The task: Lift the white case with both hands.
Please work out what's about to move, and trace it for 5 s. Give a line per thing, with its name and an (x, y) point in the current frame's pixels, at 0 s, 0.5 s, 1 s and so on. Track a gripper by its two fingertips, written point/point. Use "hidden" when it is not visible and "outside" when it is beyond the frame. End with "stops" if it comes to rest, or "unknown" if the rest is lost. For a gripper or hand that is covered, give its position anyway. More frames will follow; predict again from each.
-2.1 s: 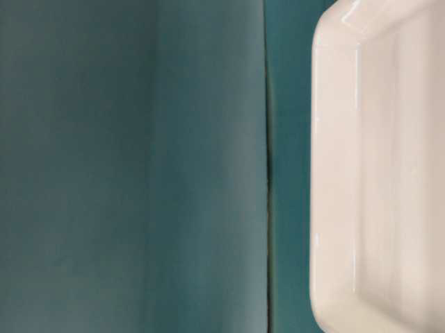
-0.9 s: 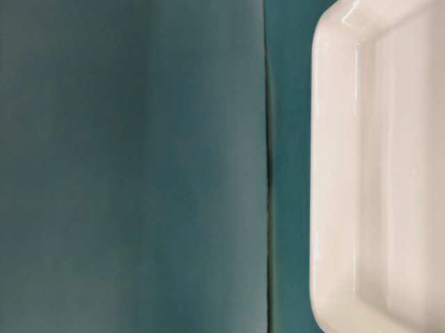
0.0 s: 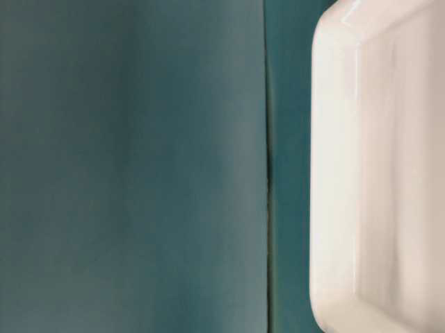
white plastic case: (382, 167) (382, 167) (382, 167) (382, 167) (382, 167) (382, 167) (346, 167) (298, 167) (222, 162) (139, 157) (56, 156)
right gripper: outside outside outside (347, 15)/(340, 18) (360, 10)/(352, 13) (373, 5)/(364, 7) outside outside outside outside outside

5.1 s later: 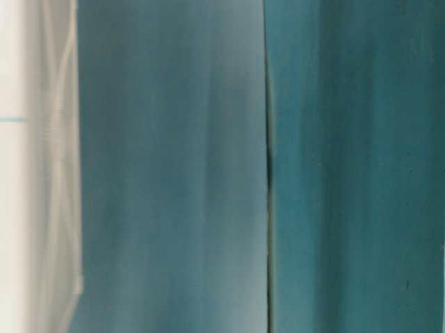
white plastic case: (38, 156) (21, 143) (12, 127) (117, 166) (246, 164) (316, 164) (359, 164) (372, 165) (378, 165) stops
right gripper: outside outside outside outside outside outside (199, 4)/(192, 10) (232, 12)/(225, 18) (363, 2)/(231, 22) (368, 1)/(241, 17) (367, 3)/(246, 11)
left gripper: outside outside outside outside outside outside (212, 331)/(206, 327) (238, 324)/(231, 319) (244, 324)/(236, 318) (244, 324)/(236, 318) outside

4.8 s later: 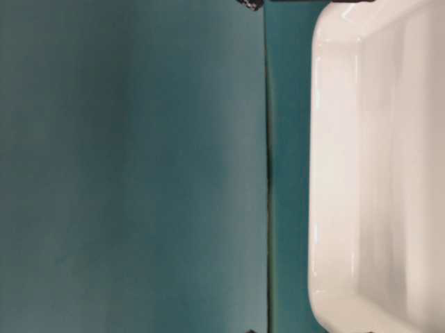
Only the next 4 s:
right gripper: (373, 1)/(255, 9) (355, 8)/(229, 14) outside outside outside outside outside outside outside

